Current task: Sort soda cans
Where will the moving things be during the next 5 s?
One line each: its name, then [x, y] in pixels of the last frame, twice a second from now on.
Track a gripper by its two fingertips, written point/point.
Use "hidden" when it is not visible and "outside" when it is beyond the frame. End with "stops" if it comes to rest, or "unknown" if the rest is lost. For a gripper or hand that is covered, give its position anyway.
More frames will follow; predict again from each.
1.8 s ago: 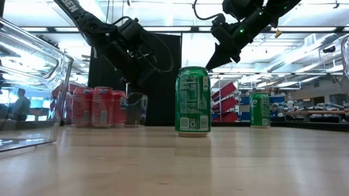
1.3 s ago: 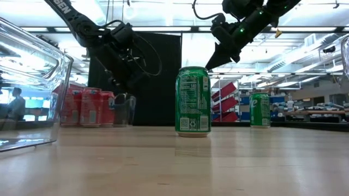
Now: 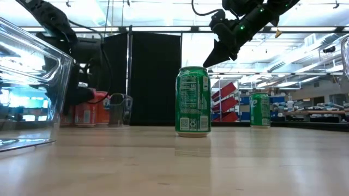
green soda can: [193, 102] [193, 102] [193, 102] [187, 102] [184, 102] [181, 102] [178, 102] stops
clear plastic bin: [30, 87] [30, 87] [30, 87] [30, 87] [39, 90] [50, 93] [61, 97] [65, 97] stops
robot's left gripper: [66, 114]/[66, 114] [71, 114]/[71, 114] [111, 90]/[111, 90] [134, 53]/[134, 53] [74, 30]/[74, 30] [61, 98]/[61, 98] [118, 86]/[118, 86] [157, 24]/[156, 24] [175, 51]/[175, 39] [174, 66]/[179, 52] [176, 85]/[181, 73]
robot's right gripper: [204, 66]/[204, 66] [204, 66]/[204, 66] [220, 82]/[220, 82] [211, 92]/[211, 92] [199, 98]/[199, 98] [197, 99]/[197, 99] [197, 98]/[197, 98] [194, 95]/[194, 95] [195, 94]/[195, 94] stops

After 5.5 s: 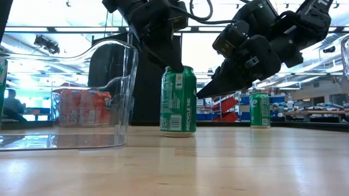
green soda can: [178, 101] [117, 61] [56, 20] [7, 10] hidden hidden hidden hidden hidden hidden hidden
green soda can: hidden hidden [185, 110] [185, 110] [185, 110] [185, 110] [185, 110] [185, 110] [185, 110] [185, 110] [169, 106]
clear plastic bin: [67, 97] [67, 97] [67, 97] [66, 96] [61, 93] [58, 91] [55, 89] [52, 87] stops
robot's left gripper: [181, 80]/[181, 73] [165, 35]/[162, 22] outside outside outside outside outside outside [17, 12]/outside outside [94, 4]/[94, 4]
robot's right gripper: [198, 95]/[198, 95] [198, 99]/[198, 99] [197, 100]/[197, 100] [196, 99]/[196, 99] [196, 99]/[196, 99] [196, 99]/[196, 99] [196, 99]/[196, 99] [195, 92]/[195, 92] [192, 77]/[196, 79] [177, 90]/[190, 92] [168, 98]/[177, 101]

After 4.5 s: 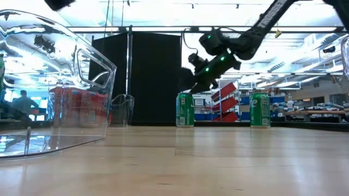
green soda can: [185, 110] [169, 106] [155, 100] [146, 95] [143, 100] [142, 103] [148, 97] [189, 108] [217, 118] [215, 118] [209, 117]
robot's left gripper: outside [94, 4]/[94, 4] [102, 22]/[102, 22] [108, 31]/[108, 31] [116, 34]/[116, 34] [118, 33]/[118, 33] [118, 35]/[117, 29] [122, 26]/[118, 11] [118, 26]/[113, 10] [117, 28]/[111, 13] [118, 27]/[112, 13]
robot's right gripper: [177, 90]/[190, 92] [168, 98]/[177, 101] [138, 73]/[145, 81] [138, 76]/[146, 82] [134, 74]/[142, 81] [132, 84]/[141, 90] [127, 75]/[137, 82] [144, 50]/[150, 59] [211, 80]/[209, 81] [239, 119]/[230, 115] [230, 124]/[226, 123]

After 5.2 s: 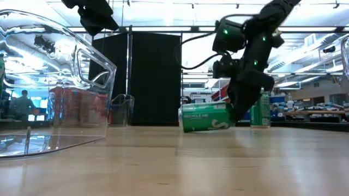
green soda can: [207, 117] [243, 87] [281, 103] [282, 105] [257, 77] [242, 78] [240, 93] [234, 100] [230, 101] [232, 101] [240, 102]
robot's left gripper: [117, 28]/[112, 14] [120, 50]/[117, 45] [125, 50]/[124, 48] [125, 49]/[125, 48] [176, 60]/[176, 60] [210, 71]/[210, 71] [217, 89]/[217, 89] [215, 97]/[215, 97] [212, 104]/[212, 104] [213, 101]/[213, 101] [215, 85]/[215, 85]
robot's right gripper: [233, 120]/[229, 120] [273, 76]/[266, 80] [320, 79]/[311, 84] [318, 91]/[307, 95] [291, 59]/[283, 68] [274, 60]/[266, 70] [261, 69]/[254, 76] [251, 79]/[246, 85] [224, 71]/[221, 80] [231, 72]/[226, 80] [236, 73]/[228, 82]

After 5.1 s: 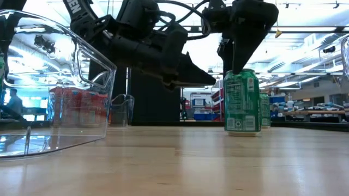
green soda can: [242, 102] [242, 102] [242, 102] [234, 103] [221, 103] [210, 103] [202, 103] [196, 103] [186, 89] [138, 31] [58, 30]
robot's left gripper: [215, 81]/[215, 81] [205, 72]/[205, 72] [184, 52]/[184, 52] [167, 58]/[167, 58] [166, 54]/[163, 46] [177, 51]/[177, 32] [190, 70]/[196, 55] [199, 85]/[206, 72] [193, 83]/[196, 75] [152, 11]/outside [83, 12]/outside
robot's right gripper: [236, 73]/[227, 82] [226, 49]/[219, 57] [257, 51]/[256, 51] [266, 94]/[266, 94] [247, 107]/[247, 107] [224, 117]/[224, 117] [216, 113]/[216, 113] [215, 112]/[215, 112] [215, 108]/[215, 108] [216, 88]/[216, 88] [214, 87]/[214, 87]

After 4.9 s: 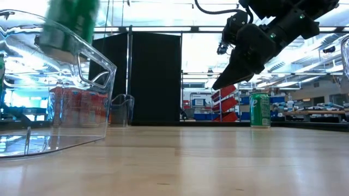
green soda can: [70, 22] [28, 65] [19, 91] [17, 91] [14, 93] stops
green soda can: [260, 110] [260, 110] [260, 110] [260, 110] [260, 110] [260, 110] [255, 108] [229, 101] [204, 93] [176, 90] [156, 100]
robot's left gripper: [93, 12]/outside [55, 49]/[22, 34] [49, 68]/[11, 58] [53, 63]/[6, 47] [62, 38]/[24, 19] [71, 31]/[53, 19] [74, 33]/[57, 21] [74, 33]/[57, 21] [78, 35]/[63, 22] [85, 38]/[71, 25] [84, 37]/[70, 25]
robot's right gripper: [214, 88]/[214, 88] [212, 85]/[212, 85] [210, 82]/[210, 82] [210, 82]/[210, 82] [216, 69]/[217, 70] [245, 74]/[253, 73] [249, 93]/[266, 90] [246, 104]/[257, 101] [219, 89]/[226, 92] [174, 71]/[179, 76] [152, 84]/[159, 85]

